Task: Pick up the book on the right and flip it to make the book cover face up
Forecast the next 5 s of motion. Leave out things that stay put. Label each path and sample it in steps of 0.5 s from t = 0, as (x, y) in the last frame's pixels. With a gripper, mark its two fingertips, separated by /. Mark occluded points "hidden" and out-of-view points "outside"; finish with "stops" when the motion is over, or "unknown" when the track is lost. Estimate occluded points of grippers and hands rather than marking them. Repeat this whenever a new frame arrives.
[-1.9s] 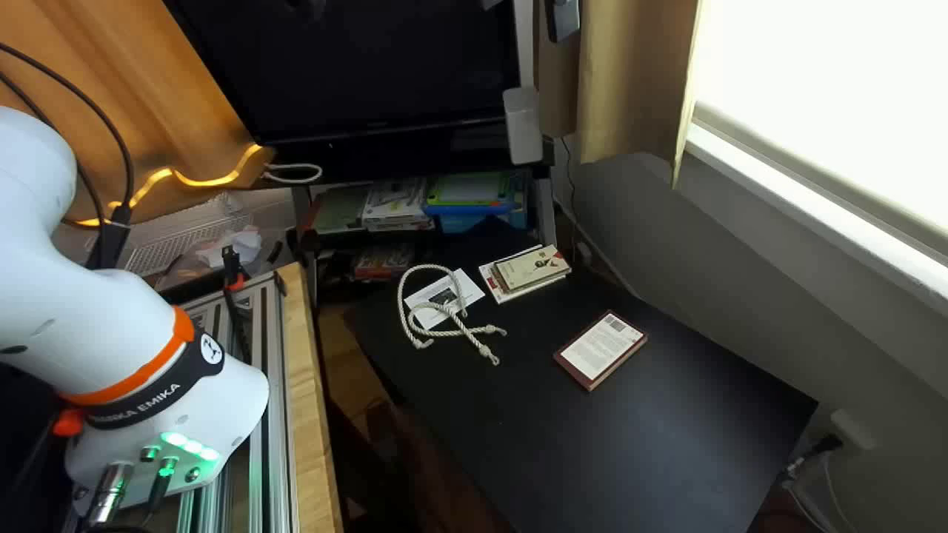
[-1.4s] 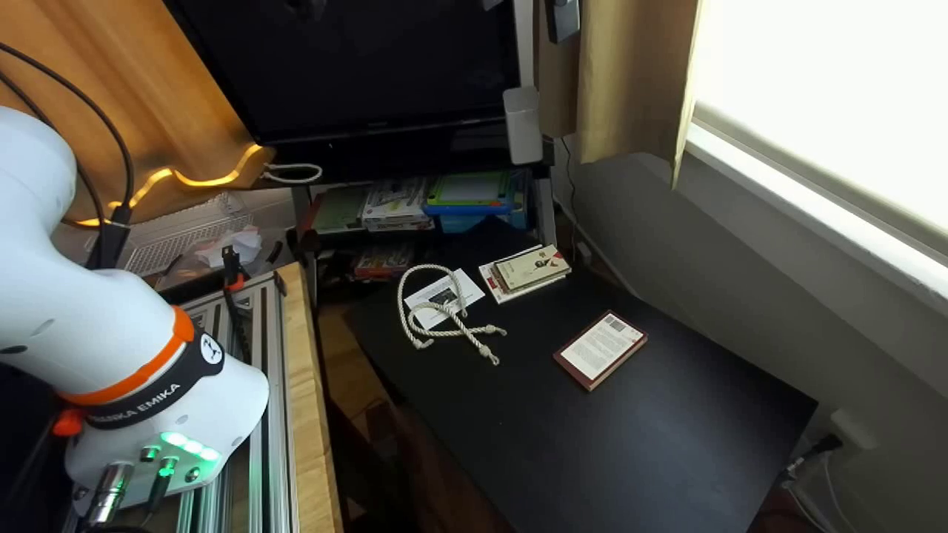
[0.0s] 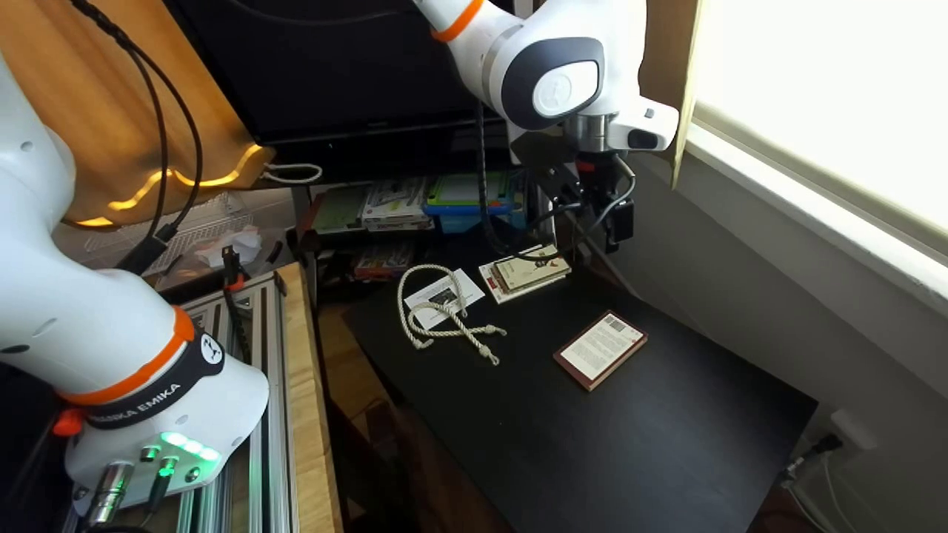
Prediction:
gripper: (612, 249)/(584, 218) (611, 260)/(583, 229) (587, 305)/(561, 277) (585, 325)/(559, 297) (593, 331)/(567, 302) (598, 351)/(571, 324) (600, 366)/(571, 340) (603, 371)/(572, 347) (605, 362)/(574, 339) (603, 362)/(573, 340) (585, 356)/(572, 346)

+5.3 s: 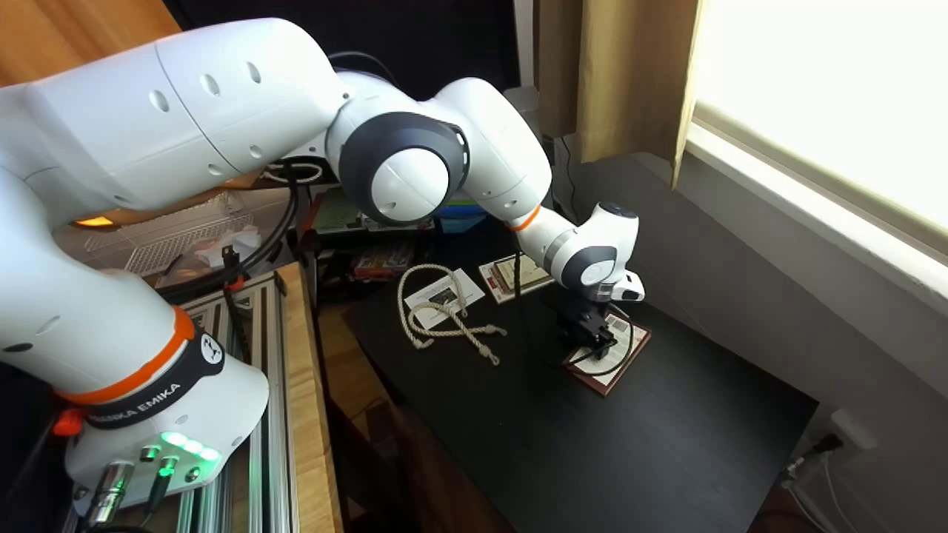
paperback book with yellow cover and maroon border: (607, 352) (620, 356) (631, 358) stops
gripper: (579, 352)/(576, 350) (595, 344)/(585, 337) (632, 317)/(604, 296) (645, 333)/(620, 303) (645, 341)/(623, 310) (643, 345)/(617, 317) (647, 366)/(613, 340) (637, 383)/(601, 356) (638, 392)/(601, 364) (631, 403)/(595, 374) (630, 402)/(608, 384)

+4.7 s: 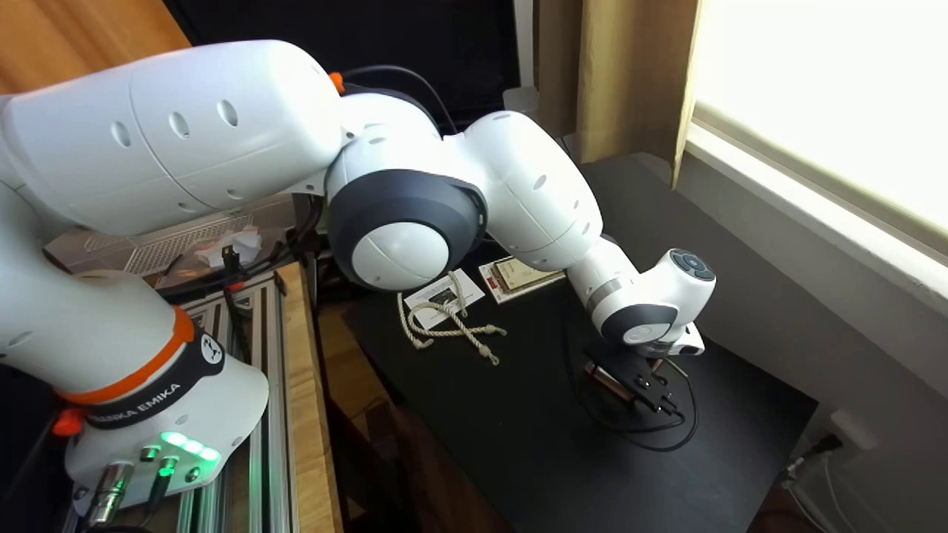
paperback book with yellow cover and maroon border: (631, 358) (628, 356) (625, 354) (625, 354) (625, 354) (625, 354) (624, 353) (624, 351) (624, 349) (629, 342) (625, 334)
gripper: (631, 403)/(597, 375) (629, 401)/(613, 388) (624, 395)/(622, 394) (634, 373)/(632, 372) (642, 387)/(621, 374) (655, 393)/(618, 363) (643, 381)/(616, 353) (637, 373)/(628, 363) (636, 368)/(634, 365) (641, 351)/(638, 348) (642, 337)/(639, 334)

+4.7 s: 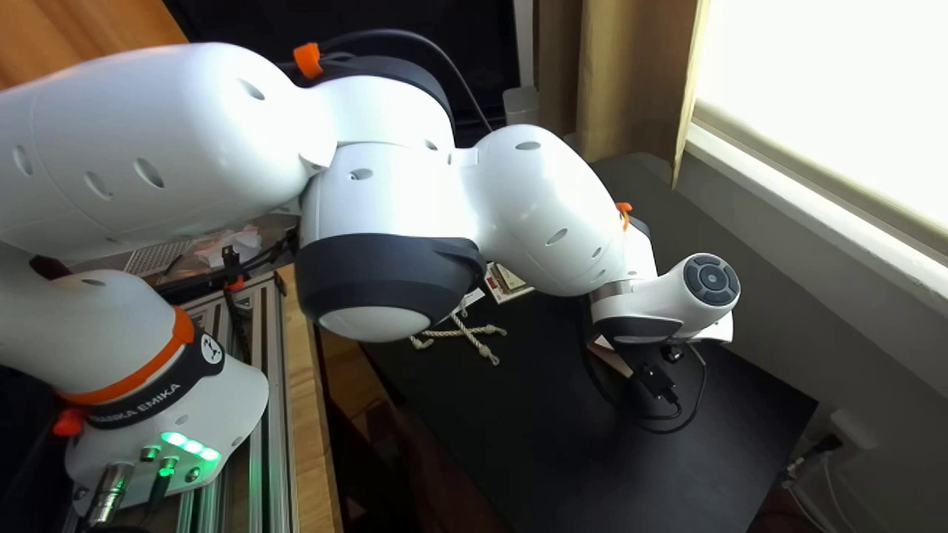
paperback book with yellow cover and maroon border: (631, 339) (622, 331) (613, 323) (603, 318) (585, 351) (569, 382) stops
gripper: (643, 345)/(640, 342) (638, 330)/(635, 327) (619, 311)/(617, 308) (612, 302)/(611, 299) (600, 316)/(598, 312) (584, 325)/(581, 322) (597, 345)/(587, 339) (624, 368)/(597, 345) (624, 380)/(597, 345) (611, 392)/(586, 354) (601, 396)/(581, 363)

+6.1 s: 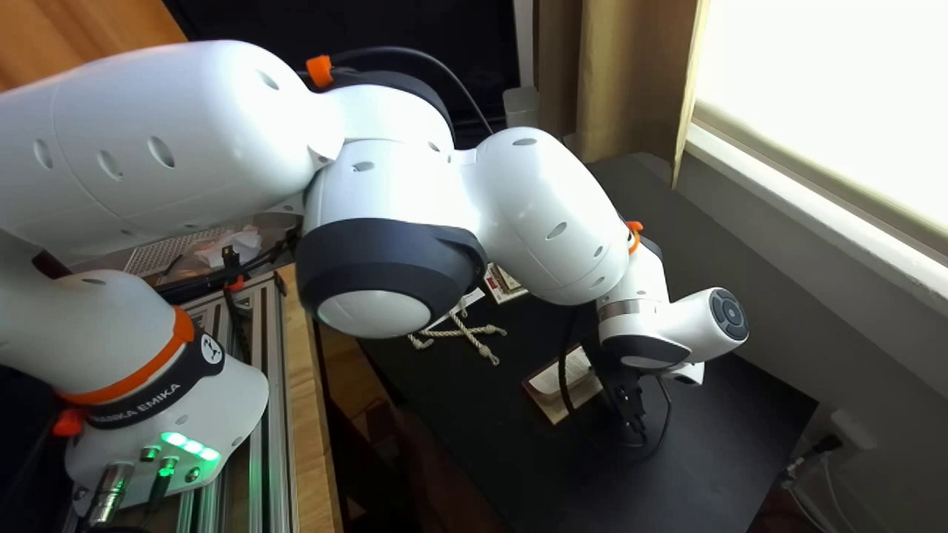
paperback book with yellow cover and maroon border: (572, 381) (584, 374) (597, 368) (597, 365) (613, 372) (627, 375) (630, 372) (628, 367) (627, 372) (625, 378) (630, 391)
gripper: (597, 377)/(594, 371) (617, 359)/(613, 354) (620, 346)/(615, 340) (611, 343)/(606, 340) (627, 350)/(621, 349) (645, 348)/(640, 348) (644, 342)/(639, 342) (639, 337)/(635, 338) (637, 343)/(633, 344) (638, 348)/(633, 350) (638, 354)/(630, 356)

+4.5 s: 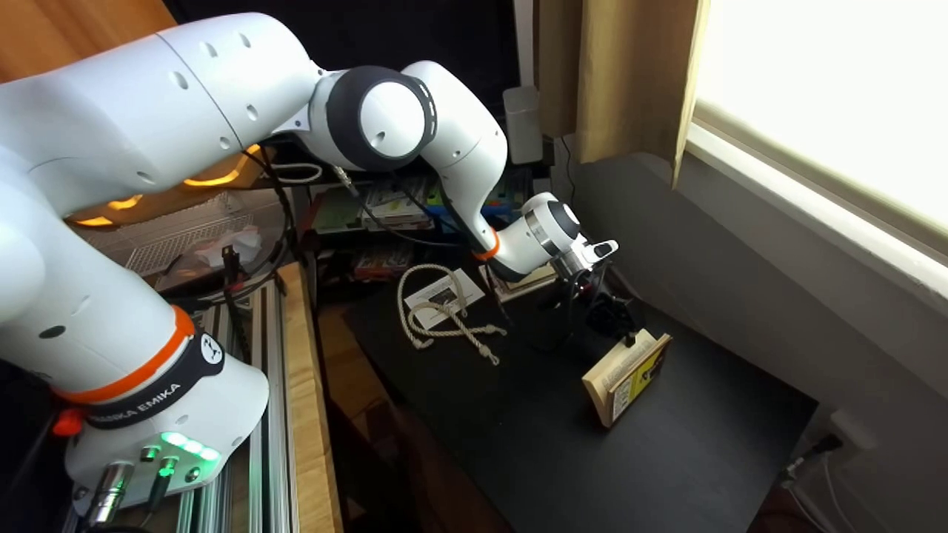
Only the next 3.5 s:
paperback book with yellow cover and maroon border: (625, 378) (629, 389) (637, 403) stops
gripper: (638, 348)/(633, 349) (638, 354)/(631, 356) (642, 350)/(619, 355) (652, 340)/(623, 337) (667, 345)/(639, 328) (668, 343)/(640, 314) (655, 353)/(627, 319) (649, 365)/(621, 324)

